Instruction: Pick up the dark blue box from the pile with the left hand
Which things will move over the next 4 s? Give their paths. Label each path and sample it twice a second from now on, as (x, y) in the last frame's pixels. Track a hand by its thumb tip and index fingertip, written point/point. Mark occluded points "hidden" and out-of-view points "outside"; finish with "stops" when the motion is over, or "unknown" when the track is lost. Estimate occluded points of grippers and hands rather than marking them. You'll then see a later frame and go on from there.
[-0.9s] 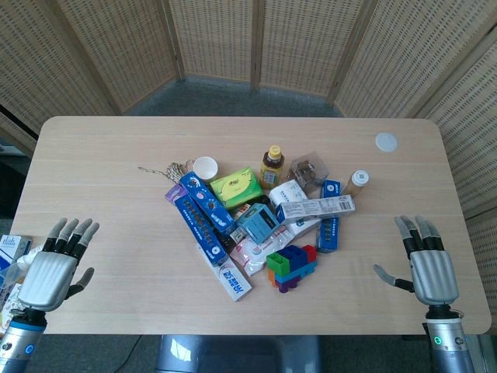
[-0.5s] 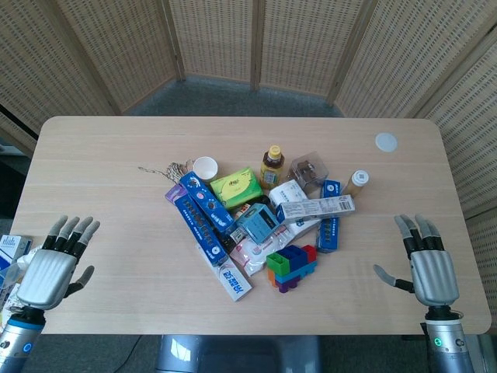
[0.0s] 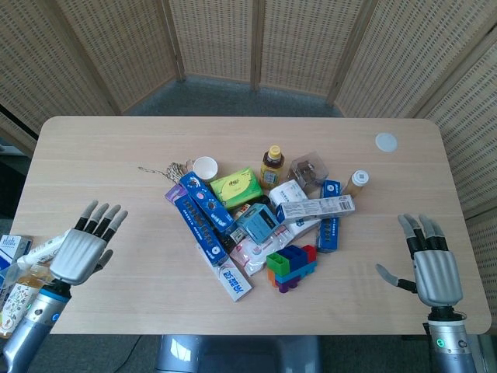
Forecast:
dark blue box: (201, 230) (201, 230) (201, 230) (202, 230) (204, 229) (193, 219) (172, 213) (141, 219) (134, 227)
white paper cup: (206, 169) (206, 169) (206, 169) (208, 168) (217, 164) stops
left robot hand: (111, 251)/(127, 211) (153, 240)/(172, 205) (183, 232)/(202, 197) (191, 231)/(208, 198) (195, 229)/(210, 196) (186, 226)/(195, 194) (162, 223)/(170, 184) (130, 231)/(138, 187) (124, 238)/(132, 195)
right robot hand: (377, 265)/(400, 216) (389, 266)/(414, 217) (394, 266)/(422, 218) (399, 267)/(427, 219) (400, 266)/(428, 218) (399, 266)/(427, 218) (389, 264)/(414, 216) (383, 263)/(406, 216) (387, 269)/(410, 220)

